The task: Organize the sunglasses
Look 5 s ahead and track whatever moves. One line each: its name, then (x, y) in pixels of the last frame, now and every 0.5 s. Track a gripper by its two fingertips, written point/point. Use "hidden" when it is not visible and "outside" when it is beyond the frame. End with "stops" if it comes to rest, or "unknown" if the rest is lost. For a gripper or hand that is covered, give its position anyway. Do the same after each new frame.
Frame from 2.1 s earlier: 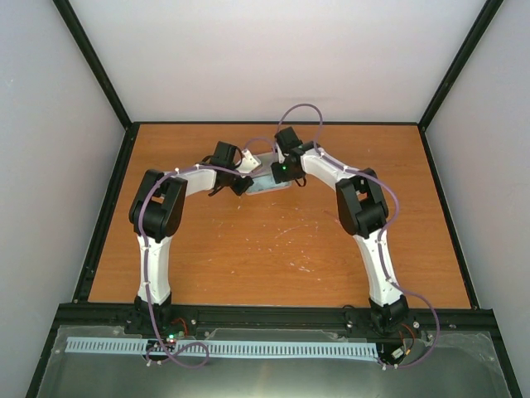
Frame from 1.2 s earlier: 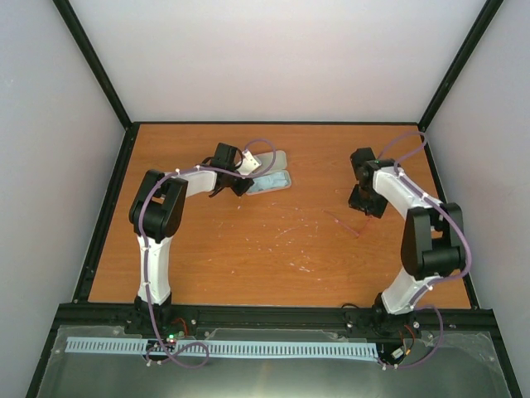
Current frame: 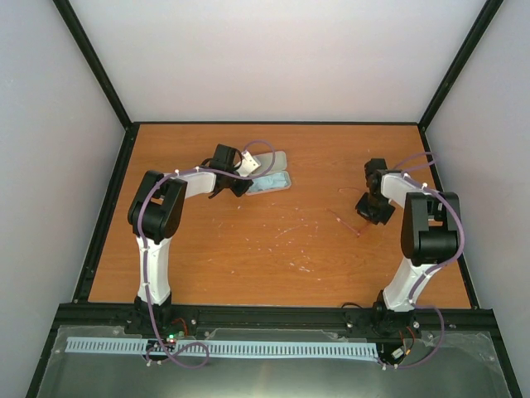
red sunglasses: (357, 211) (355, 205) (341, 194) (323, 186) (300, 183) (291, 176) (287, 161) (290, 154) (300, 146) (283, 158) (286, 167)
left gripper: (253, 182)/(248, 188) (249, 182)/(243, 188) (246, 177)/(240, 184) (245, 162)/(239, 170) (271, 141)/(269, 145) (284, 140)/(283, 144) (288, 150)/(286, 154) (281, 156)/(279, 160) (264, 169)/(263, 173) (279, 170)/(277, 173) (282, 164)/(281, 167)
right gripper: (364, 213)/(373, 221) (363, 208)/(369, 213) (348, 197)/(353, 202) (332, 188)/(333, 191) (300, 184)/(302, 187) (290, 176)/(291, 180) (287, 159)/(288, 163) (287, 151)/(288, 155) (298, 143)/(298, 146) (278, 155)/(279, 158) (280, 163)/(281, 166)

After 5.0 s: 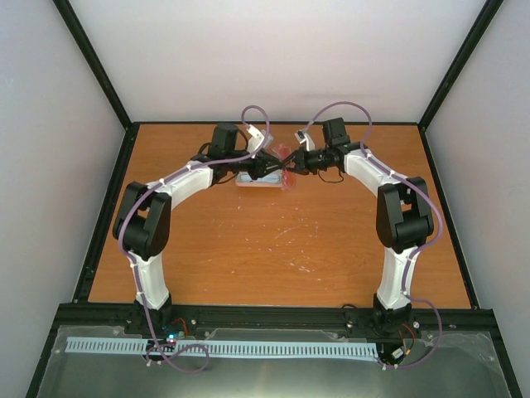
pink glasses case: (260, 170) (260, 170) (260, 170) (260, 170) (262, 172) (276, 181) (279, 183) (282, 185) stops
red sunglasses: (286, 167) (289, 172) (289, 172) (289, 173) (290, 174) (292, 181) (301, 190) (295, 184) (292, 188) stops
light blue cleaning cloth: (260, 178) (260, 178) (260, 178) (260, 178) (262, 181) (276, 191) (284, 192) (288, 193) stops
left gripper: (282, 163)/(281, 167) (243, 116)/(240, 120) (237, 146)/(234, 148) (238, 151)/(236, 153) (240, 163)/(238, 166) (252, 178)/(250, 182) (259, 177)/(256, 182) (266, 179)/(262, 184) stops
right gripper: (281, 163)/(282, 167) (283, 167)/(284, 171) (283, 167)/(284, 171) (282, 170)/(283, 173) (283, 172)/(284, 175) (287, 180)/(288, 183) (299, 188)/(300, 191) (294, 184)/(295, 187) (290, 185)/(292, 188) stops

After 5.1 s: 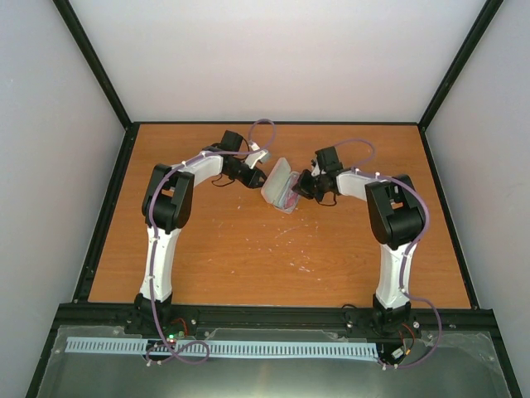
right gripper: (291, 188)/(293, 191) (292, 187)/(294, 190) (292, 186)/(294, 189) (296, 187)/(297, 190) (301, 186)/(303, 189) (301, 190)/(303, 194) (297, 192)/(299, 196) (300, 188)/(302, 192) (297, 182)/(298, 185) (297, 179)/(298, 182) (307, 178)/(308, 181)

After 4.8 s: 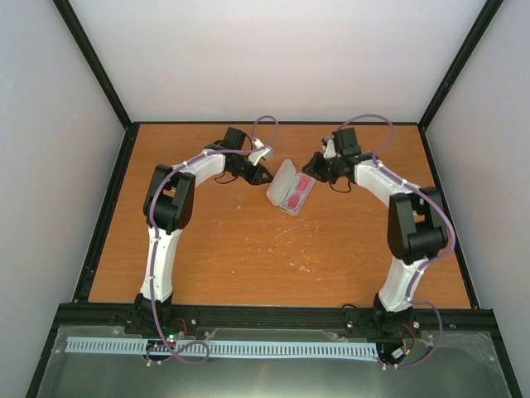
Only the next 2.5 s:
left gripper: (274, 178)/(272, 182) (276, 179)/(273, 182) (283, 182)/(281, 186) (291, 184)/(288, 188) (267, 177)/(264, 184) (205, 162)/(200, 178)
right gripper: (301, 169)/(303, 172) (317, 196)/(319, 199) (304, 193)/(306, 196) (305, 194)/(306, 197) (322, 190)/(324, 194) (354, 176)/(356, 180)

